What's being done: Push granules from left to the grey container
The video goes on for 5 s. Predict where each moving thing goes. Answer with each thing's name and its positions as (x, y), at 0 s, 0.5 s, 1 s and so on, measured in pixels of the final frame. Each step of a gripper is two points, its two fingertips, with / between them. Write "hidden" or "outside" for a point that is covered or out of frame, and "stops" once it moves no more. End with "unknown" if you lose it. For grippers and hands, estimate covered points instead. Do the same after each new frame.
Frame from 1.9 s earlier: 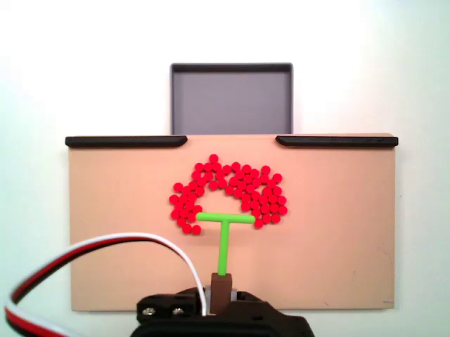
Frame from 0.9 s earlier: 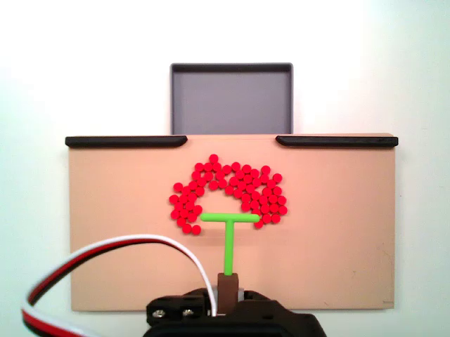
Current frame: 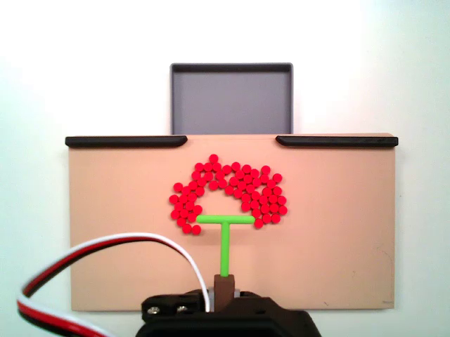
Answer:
green T-shaped pusher with brown handle: (225, 264) (225, 264) (199, 268) (165, 284) (134, 295) (116, 269) (101, 242) (103, 232) (106, 219) (114, 212) (119, 209)
robot gripper: (210, 291)/(238, 291) (210, 290)/(238, 292) (179, 291)/(205, 298) (135, 298)/(155, 317) (102, 299)/(114, 323) (87, 264)/(93, 291) (73, 233)/(76, 260) (75, 222)/(77, 249) (79, 209)/(81, 235) (87, 201)/(89, 227) (92, 199)/(95, 225)

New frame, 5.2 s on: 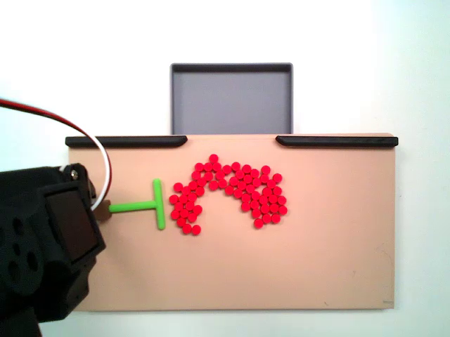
green T-shaped pusher with brown handle: (120, 208) (130, 203) (131, 199) (141, 194) (148, 190) (157, 187) (163, 183) (167, 180) (172, 177) (175, 174) (177, 171)
pile of red granules: (229, 194) (230, 194) (230, 194) (232, 193) (233, 192) (235, 192) (236, 191) (237, 190) stops
robot gripper: (94, 198)/(97, 224) (103, 194)/(107, 219) (105, 191)/(110, 217) (114, 188)/(120, 213) (121, 185)/(127, 210) (130, 181)/(138, 207) (136, 180)/(144, 204) (140, 177)/(149, 202) (144, 177)/(155, 200) (148, 175)/(161, 198) (151, 174)/(164, 196)

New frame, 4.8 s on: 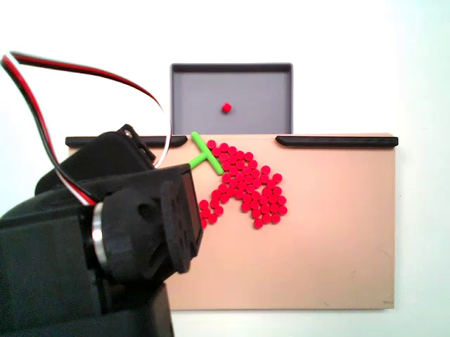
green T-shaped pusher with brown handle: (176, 172) (179, 169) (178, 168) (182, 166) (183, 165) (185, 164) (187, 164) (194, 163) (196, 167) (190, 227) (193, 287)
robot gripper: (150, 174)/(163, 197) (152, 173)/(166, 194) (151, 173)/(167, 193) (155, 173)/(172, 192) (158, 174)/(176, 191) (161, 176)/(182, 191) (165, 177)/(187, 191) (173, 178)/(196, 189) (174, 184)/(198, 195) (168, 251)/(198, 258) (175, 316)/(206, 319)

